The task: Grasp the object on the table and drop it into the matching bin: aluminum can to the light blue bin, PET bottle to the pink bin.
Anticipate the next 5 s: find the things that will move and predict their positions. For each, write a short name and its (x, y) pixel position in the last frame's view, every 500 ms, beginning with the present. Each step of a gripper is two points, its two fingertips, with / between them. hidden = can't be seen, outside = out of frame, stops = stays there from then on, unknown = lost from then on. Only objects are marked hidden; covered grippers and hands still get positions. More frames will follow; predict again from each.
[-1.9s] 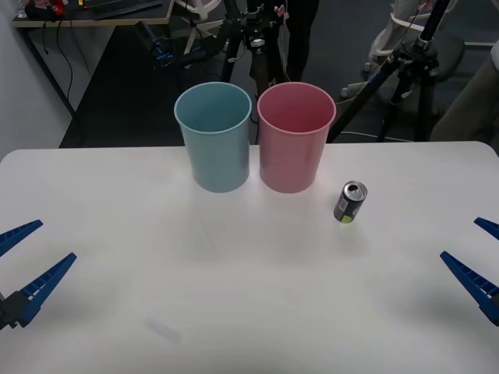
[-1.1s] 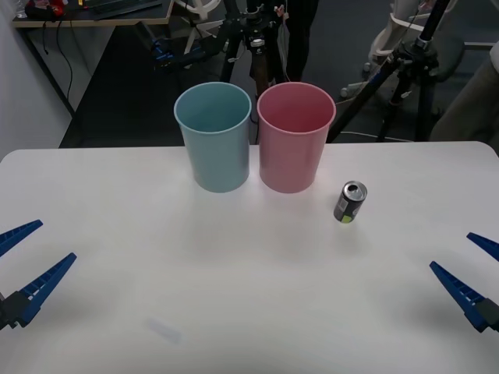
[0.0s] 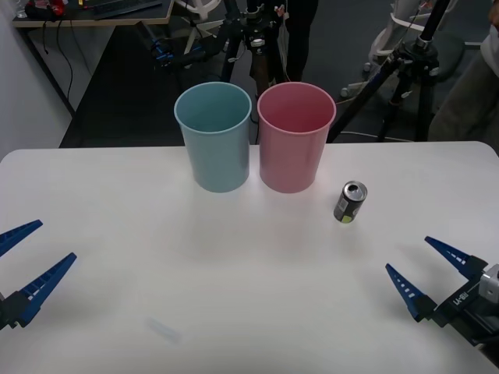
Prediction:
black aluminum can: (350, 202) (350, 202) (350, 202) (350, 202) (350, 202) (350, 202) (349, 202) (348, 203) (353, 200) (365, 189) (364, 167)
robot's right gripper: (389, 265)/(425, 240) (365, 246)/(400, 223) (348, 236)/(382, 215) (339, 225)/(374, 205) (332, 214)/(368, 197) (325, 205)/(360, 190) (324, 201)/(355, 188) (337, 195)/(342, 193) (340, 192)/(342, 191) (357, 184)/(360, 182) (361, 160)/(364, 158)

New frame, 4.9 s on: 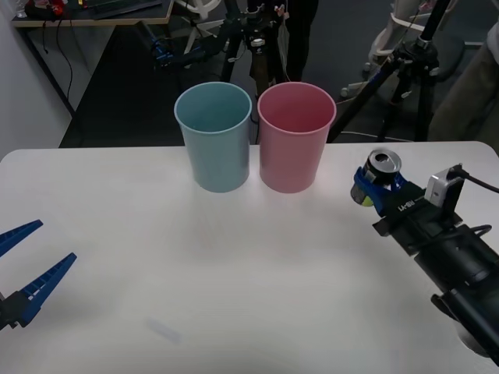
black aluminum can: (376, 178) (332, 140) (288, 102) (246, 65) (225, 54) (216, 56) (212, 83) (213, 117) hidden hidden hidden
robot's right gripper: (364, 167)/(367, 166) (333, 136)/(336, 134) (275, 90)/(278, 89) (234, 53)/(237, 52) (215, 43)/(218, 42) (204, 48)/(207, 47) (189, 54)/(220, 45) (182, 58)/(227, 44) (193, 67)/(238, 51) (232, 104)/(277, 83) (285, 141)/(326, 120)

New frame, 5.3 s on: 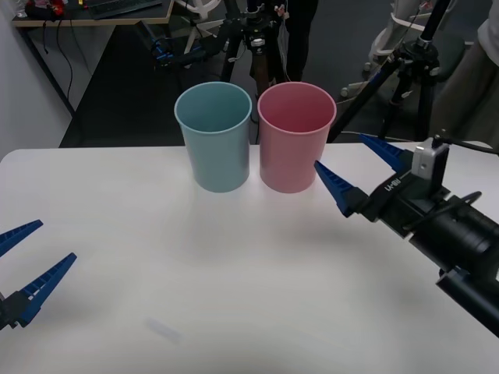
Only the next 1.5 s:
robot's right gripper: (319, 163)/(359, 139) (387, 210)/(428, 179) (430, 249)/(469, 216) (449, 270)/(487, 237)

